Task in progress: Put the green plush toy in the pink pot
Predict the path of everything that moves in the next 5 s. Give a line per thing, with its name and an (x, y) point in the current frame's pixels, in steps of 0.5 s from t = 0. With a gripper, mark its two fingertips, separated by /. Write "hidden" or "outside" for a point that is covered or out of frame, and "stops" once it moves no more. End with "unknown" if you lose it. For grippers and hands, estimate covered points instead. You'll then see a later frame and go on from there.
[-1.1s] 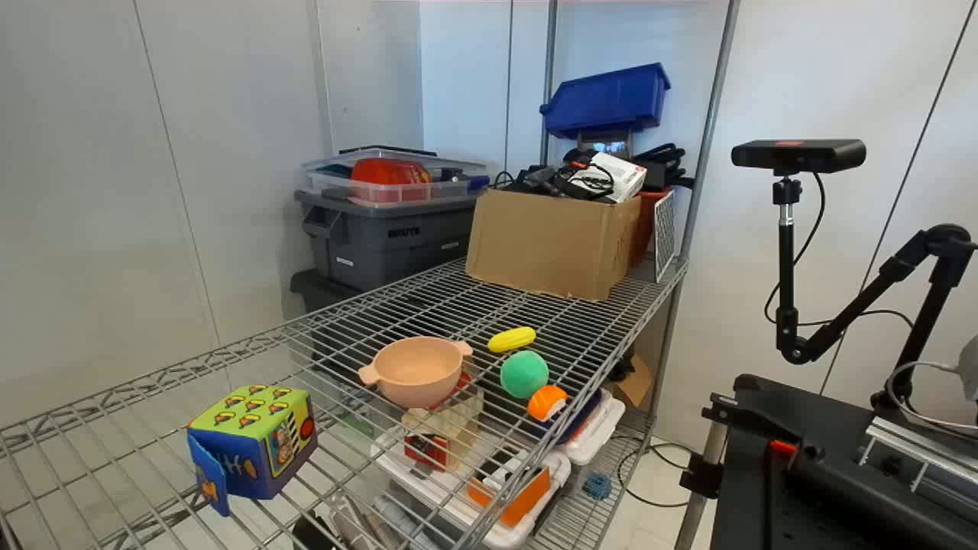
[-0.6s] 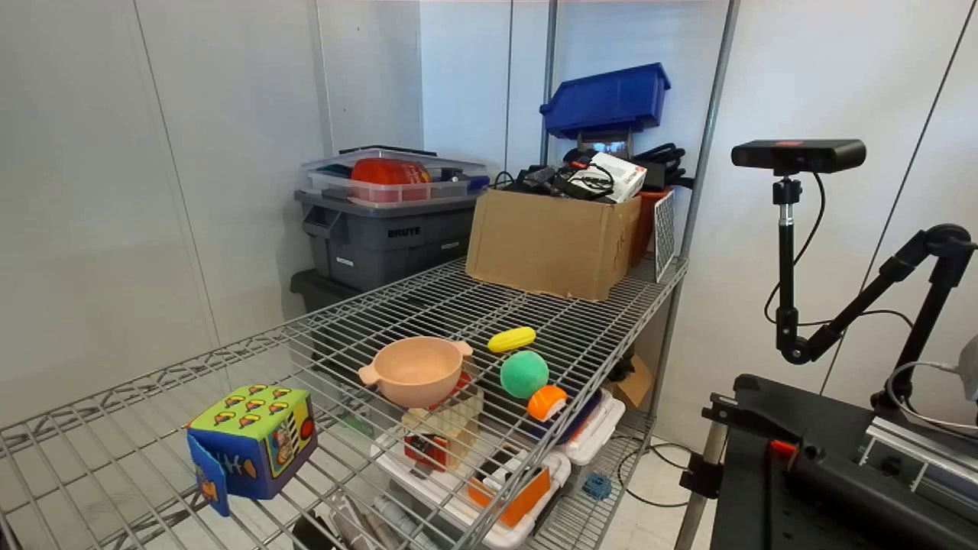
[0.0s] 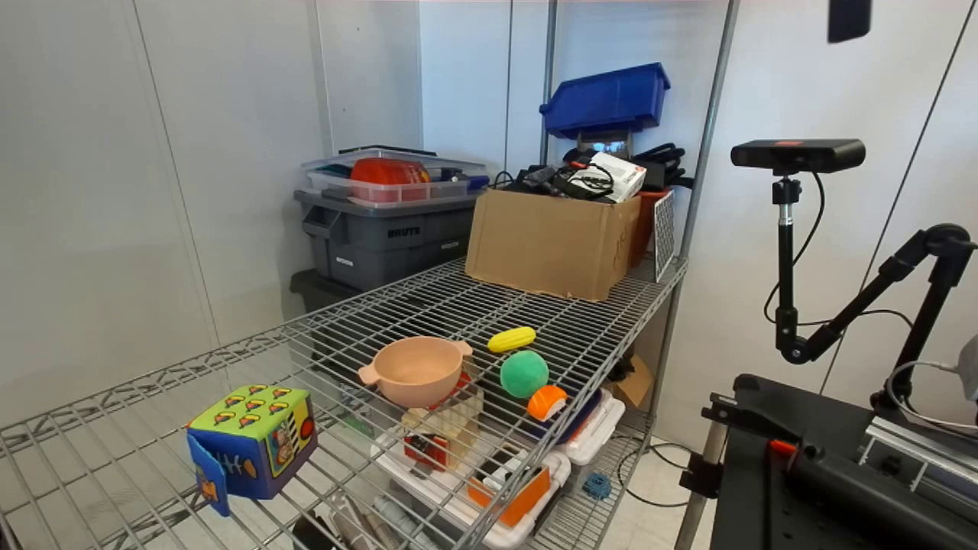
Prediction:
green plush toy: (524, 374) (524, 374) (524, 374) (524, 374) (529, 375) (535, 376) (533, 378) (521, 373) (484, 339) (462, 326) (448, 323)
gripper: (851, 38)/(849, 40) (679, 181)/(667, 200) (577, 297)/(556, 327) (521, 339)/(495, 369) (522, 336)/(491, 365) (554, 340)/(521, 371) (544, 357)/(518, 383) (526, 364)/(517, 373) (490, 332)/(484, 337) (423, 298)/(414, 303) (417, 288)/(408, 292)

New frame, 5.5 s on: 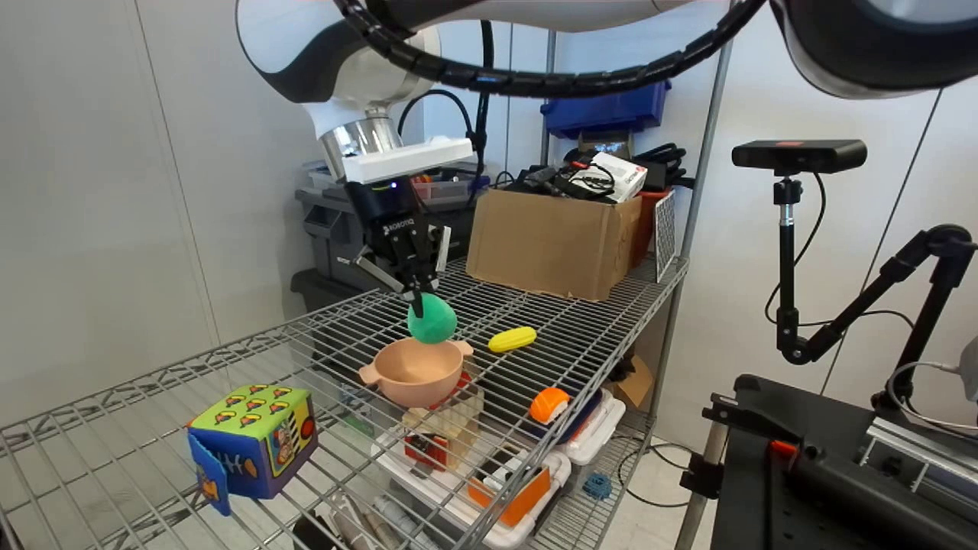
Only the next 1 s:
green plush toy: (432, 319) (429, 339) (426, 359)

